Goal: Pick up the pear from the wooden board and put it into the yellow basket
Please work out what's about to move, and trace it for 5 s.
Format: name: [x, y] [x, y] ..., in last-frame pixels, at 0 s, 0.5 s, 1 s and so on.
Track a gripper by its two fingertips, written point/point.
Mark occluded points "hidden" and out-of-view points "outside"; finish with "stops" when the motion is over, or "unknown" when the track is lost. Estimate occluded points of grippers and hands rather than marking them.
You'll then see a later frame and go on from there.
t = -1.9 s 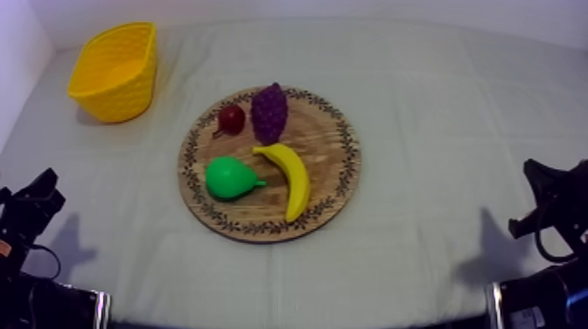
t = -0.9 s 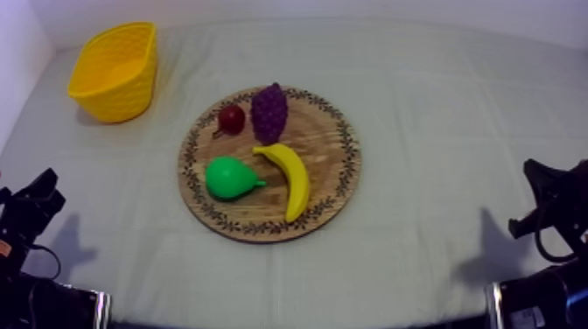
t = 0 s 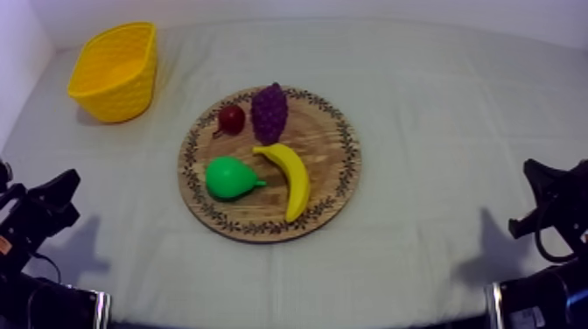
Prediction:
robot's left gripper: [77, 177]/[78, 177] [96, 189]/[96, 189] [93, 174]/[93, 174] [113, 139]/[113, 139] [162, 109]/[162, 109] [219, 112]/[220, 112] [222, 100]/[222, 100] [217, 110]/[217, 110] [205, 115]/[204, 120] [203, 103]/[207, 144] [196, 95]/[216, 158]

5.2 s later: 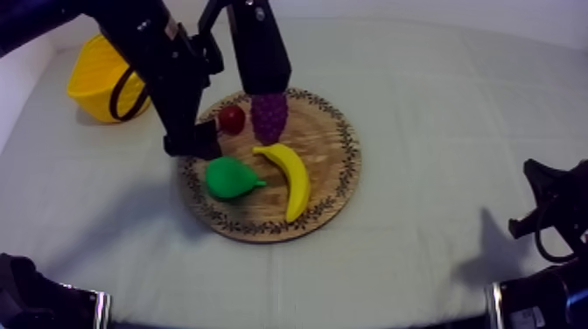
green toy pear: [231, 178] [231, 178] [231, 178] [231, 178] [232, 178] [233, 178] [234, 169] [228, 140] [218, 114] [211, 110] [204, 106]
robot's left gripper: [197, 98]/[214, 161] [204, 114]/[216, 177] [209, 140]/[221, 198] [214, 149]/[227, 202] [215, 158]/[228, 207] [217, 167]/[229, 202] [218, 166]/[230, 201] [205, 132]/[219, 173] [190, 101]/[206, 146] [184, 94]/[205, 136] [172, 109]/[208, 136]

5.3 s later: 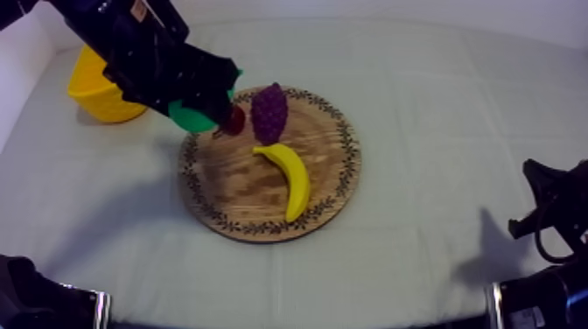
green toy pear: [199, 104] [179, 72] [159, 40] [121, 28] [85, 20] [92, 32] [104, 55] [118, 74] [130, 74] stops
robot's left gripper: [173, 114]/[218, 130] [163, 92]/[208, 99] [137, 59]/[178, 60] [102, 40]/[139, 38] [70, 36]/[103, 31] [79, 47]/[110, 43] [92, 70]/[121, 67] [94, 78]/[130, 74] [89, 79]/[131, 74] [74, 69]/[118, 62] [56, 56]/[98, 48]

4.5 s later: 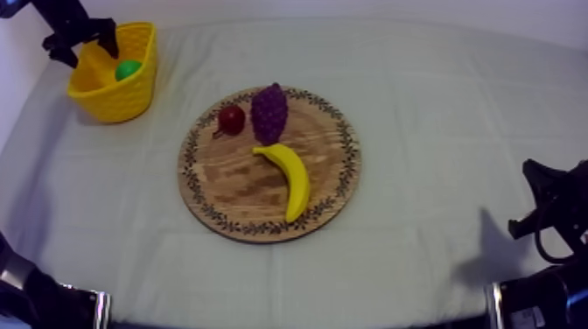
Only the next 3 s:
robot's left gripper: [74, 69]/[118, 62] [56, 56]/[98, 48] [42, 61]/[80, 53] [29, 78]/[59, 72] [21, 119]/[47, 119] [25, 136]/[38, 137] [50, 175]/[53, 175]

